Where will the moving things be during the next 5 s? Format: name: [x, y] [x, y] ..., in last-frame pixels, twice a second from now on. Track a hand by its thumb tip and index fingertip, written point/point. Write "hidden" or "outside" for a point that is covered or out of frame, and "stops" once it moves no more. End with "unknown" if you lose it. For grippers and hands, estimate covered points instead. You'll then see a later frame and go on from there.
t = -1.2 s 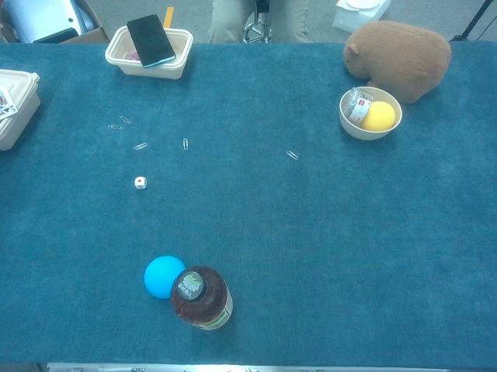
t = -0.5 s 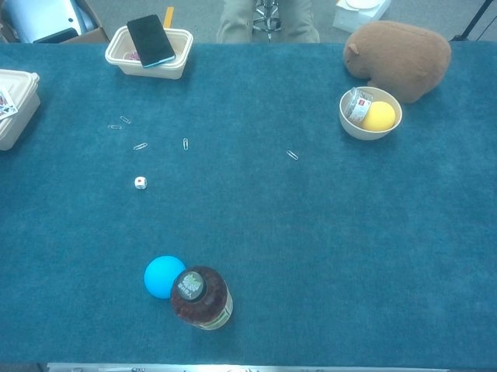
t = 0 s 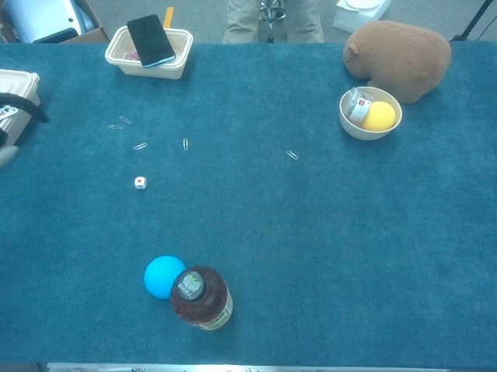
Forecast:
small white die: [141, 183] [141, 183] [141, 183] [141, 183] [139, 180] [135, 174] [127, 170] [127, 170] [123, 168] [120, 167] [114, 167]
robot hand: [16, 149]/[47, 121] [67, 171]/[101, 154] [108, 188]/[144, 184] [114, 193]/[147, 190] [114, 189]/[145, 186] [109, 179]/[139, 178] [101, 172]/[131, 169] [107, 175]/[137, 171] [105, 173]/[135, 171] [99, 171]/[127, 169] [90, 165]/[120, 161]

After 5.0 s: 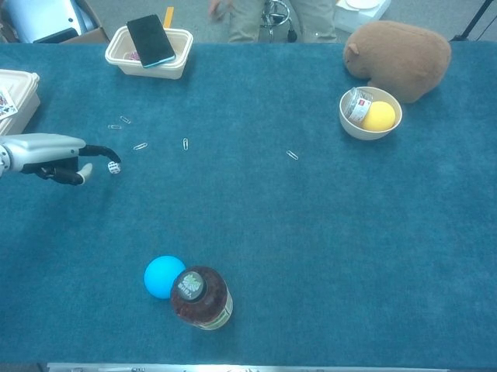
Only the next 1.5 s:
robot hand: [90, 165]/[120, 161] [76, 138]/[110, 129] [14, 108]/[25, 91] outside

